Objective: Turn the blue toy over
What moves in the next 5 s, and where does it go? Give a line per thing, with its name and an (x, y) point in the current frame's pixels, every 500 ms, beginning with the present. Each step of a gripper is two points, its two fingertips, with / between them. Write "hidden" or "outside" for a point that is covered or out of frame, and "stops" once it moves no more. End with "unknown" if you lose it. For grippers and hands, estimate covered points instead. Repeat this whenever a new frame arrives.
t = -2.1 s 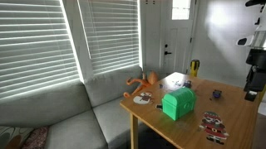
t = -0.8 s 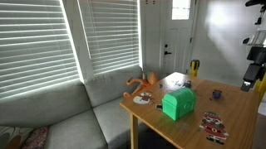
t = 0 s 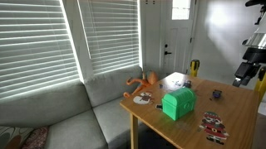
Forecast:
gripper: (243, 85)/(236, 86) (244, 86)/(232, 83) (250, 87)/(233, 82) (242, 89)/(224, 81) (235, 89)/(218, 80) (237, 91)/(219, 83) (242, 91)/(223, 82) (245, 90)/(224, 84) (238, 90)/(219, 84) (234, 90)/(214, 84) (228, 91)/(211, 86)

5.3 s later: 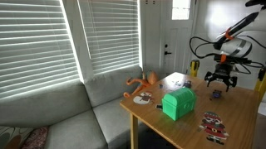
blue toy car: (217, 94) (217, 94) (217, 94) (217, 94) (217, 93) (214, 86) (210, 81) (208, 79) (204, 82) (204, 82) (201, 83)
gripper: (227, 91)/(209, 87) (225, 92)/(210, 88) (223, 93)/(212, 90) (221, 93)/(214, 91) (221, 92)/(214, 90) (218, 84)/(211, 82) (214, 78)/(207, 76) (211, 75)/(205, 74) (207, 76)/(201, 75) (207, 76)/(201, 75) (205, 74)/(199, 74)

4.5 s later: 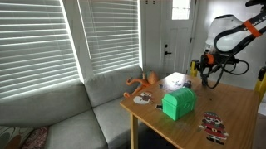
blue toy car: (205, 82) (201, 83) (198, 84) (196, 84) (194, 85) (193, 86) stops
gripper: (207, 76)/(201, 75) (204, 74)/(199, 74) (200, 75)/(194, 75) (199, 76)/(194, 76) (199, 76)/(194, 76) (198, 76)/(192, 77) (198, 76)/(192, 77) (199, 78)/(192, 78) (204, 83)/(189, 82) (210, 76)/(194, 74) (210, 68)/(195, 66)

